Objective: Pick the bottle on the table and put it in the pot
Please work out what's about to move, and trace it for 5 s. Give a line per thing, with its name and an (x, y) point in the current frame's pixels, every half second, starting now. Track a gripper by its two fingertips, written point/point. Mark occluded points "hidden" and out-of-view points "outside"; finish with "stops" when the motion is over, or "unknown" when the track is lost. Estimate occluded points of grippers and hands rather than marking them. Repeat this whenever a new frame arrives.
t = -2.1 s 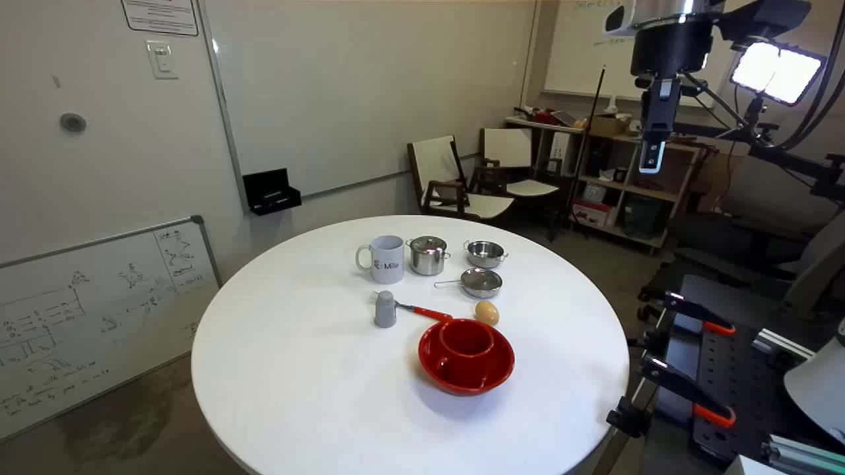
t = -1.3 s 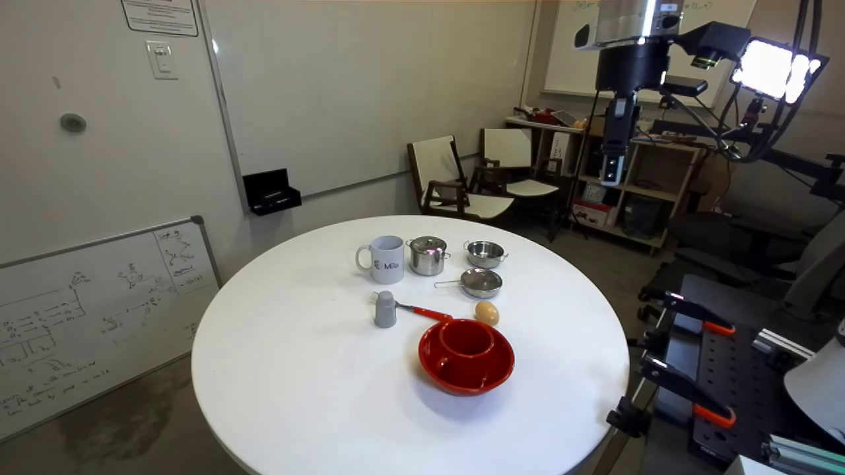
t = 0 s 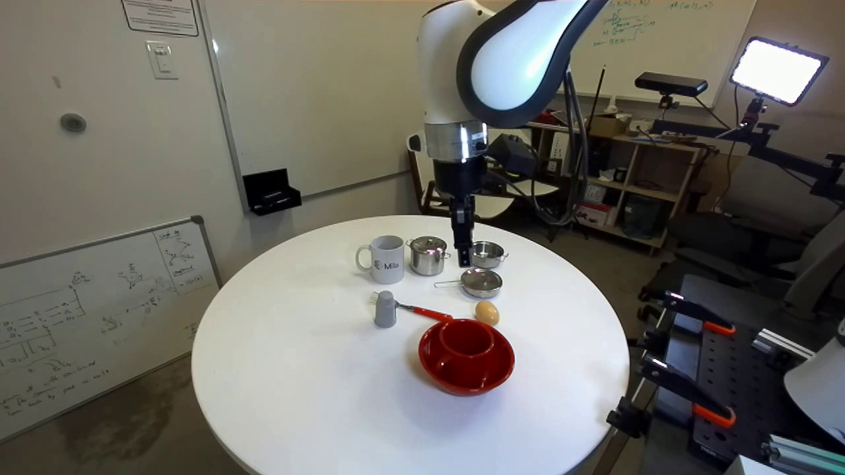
small grey shaker bottle: (385, 310) (385, 310) (385, 310) (385, 310) (385, 310) (385, 310) (385, 310) (385, 310) (383, 303) (401, 271) (453, 223)
gripper: (465, 239)/(465, 265) (446, 244)/(445, 269) (446, 247)/(445, 272) (427, 261)/(427, 287) (403, 268)/(403, 294) (389, 281)/(391, 307) (387, 289)/(388, 314) (386, 301)/(387, 314) (384, 299)/(385, 310) (398, 264)/(398, 274) (455, 215)/(452, 224)

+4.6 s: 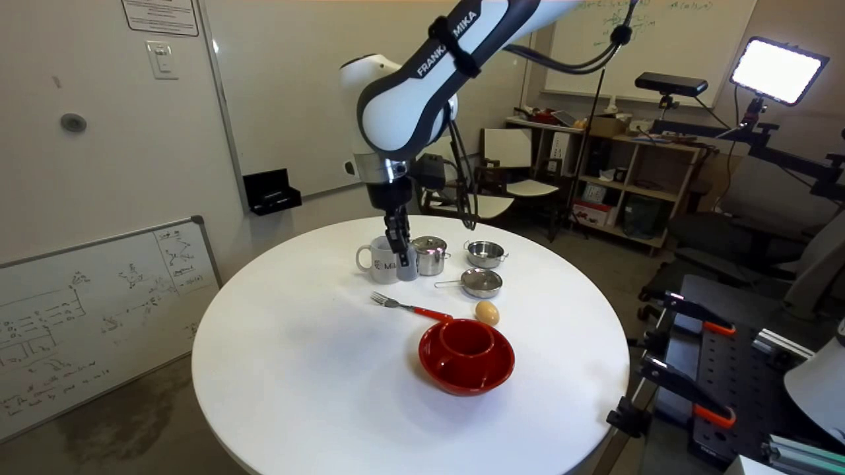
small grey shaker bottle: (407, 263) (465, 213) (474, 215) (479, 221) (481, 228) (481, 226) (484, 227) (486, 232) (487, 238) (485, 244) (485, 246)
gripper: (409, 254)/(407, 264) (467, 206)/(462, 216) (479, 199)/(474, 209) (485, 215)/(477, 222) (487, 224)/(475, 229) (487, 222)/(473, 225) (494, 223)/(479, 224) (495, 230)/(480, 230) (495, 237)/(481, 235) (493, 242)/(479, 240) (495, 244)/(472, 240)

